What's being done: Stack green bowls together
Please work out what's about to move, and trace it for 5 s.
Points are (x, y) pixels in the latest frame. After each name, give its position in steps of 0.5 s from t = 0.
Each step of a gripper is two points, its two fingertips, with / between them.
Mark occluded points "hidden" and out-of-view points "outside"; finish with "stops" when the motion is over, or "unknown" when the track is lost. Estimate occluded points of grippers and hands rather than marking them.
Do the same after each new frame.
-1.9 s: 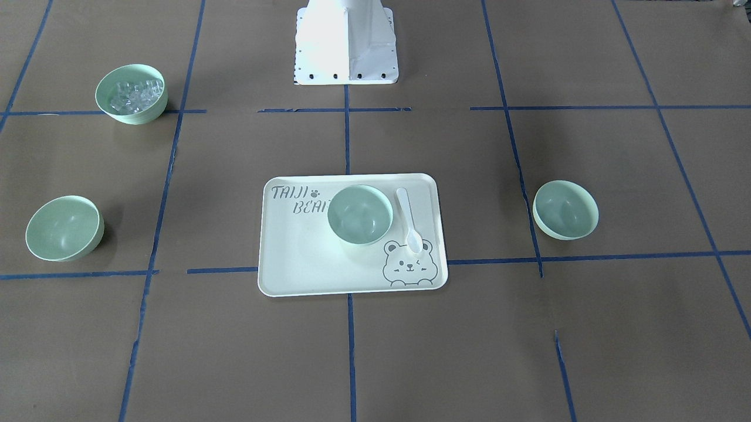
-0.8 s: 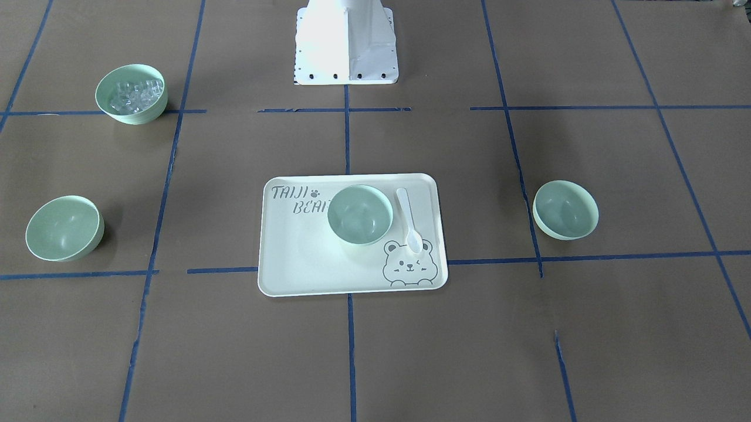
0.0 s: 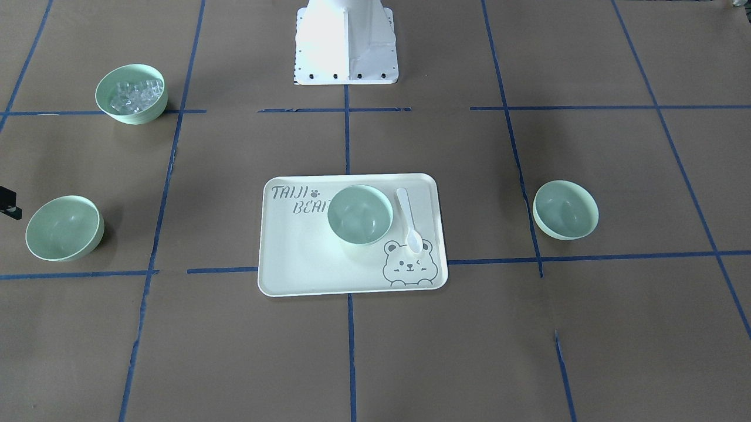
empty green bowl: (65, 229) (66, 229) (67, 229) (96, 223) (202, 203) (269, 198) (313, 201) (357, 204) (361, 208) stops
robot's left gripper: outside outside outside outside outside outside outside outside outside outside (729, 185)/(687, 173)
robot's right gripper: (19, 216)/outside (41, 225)/(0, 232) (53, 230)/(17, 236) (51, 235)/(49, 235) (152, 209)/(149, 209) (303, 197)/(301, 197) (338, 195)/(336, 195) (336, 201)/(334, 201) (334, 205)/(332, 204) (345, 208)/(327, 204) (345, 211)/(308, 202)

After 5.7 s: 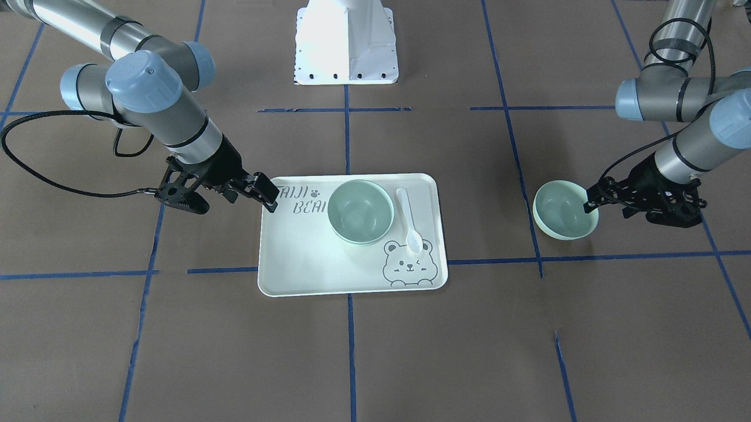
empty green bowl: (566, 210) (538, 211) (511, 213) (484, 214) (422, 208) (364, 203) stops
robot's left gripper: (621, 215)/(585, 210) (598, 216)/(574, 213) (577, 214)/(575, 213) (509, 219)/(507, 218) (413, 209)/(411, 209) (394, 202)/(391, 202) (394, 202)/(392, 202) (393, 203)/(391, 203) (392, 203)/(389, 203) (403, 204)/(376, 204) (480, 202)/(437, 194)
robot's right gripper: (273, 209)/(237, 201) (272, 209)/(236, 201) (251, 211)/(215, 202) (166, 210)/(127, 206) (127, 209)/(85, 208) (125, 209)/(83, 207) (125, 208)/(83, 207) (125, 208)/(83, 207) (125, 208)/(83, 207) (125, 209)/(83, 207) (85, 212)/(42, 212)

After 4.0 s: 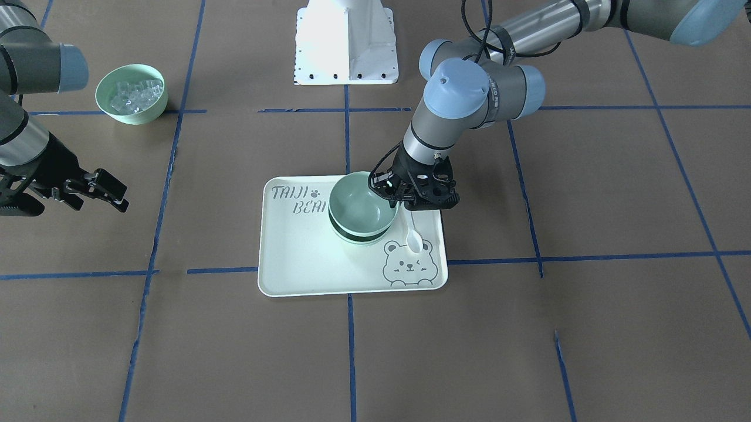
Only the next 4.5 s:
robot's left gripper: (392, 203)/(390, 203) (401, 204)/(377, 204) (471, 201)/(428, 195) (652, 209)/(603, 195) outside outside outside outside outside outside
robot's right gripper: (125, 208)/(83, 207) (125, 208)/(83, 207) (91, 211)/(48, 211) outside outside outside outside outside outside outside

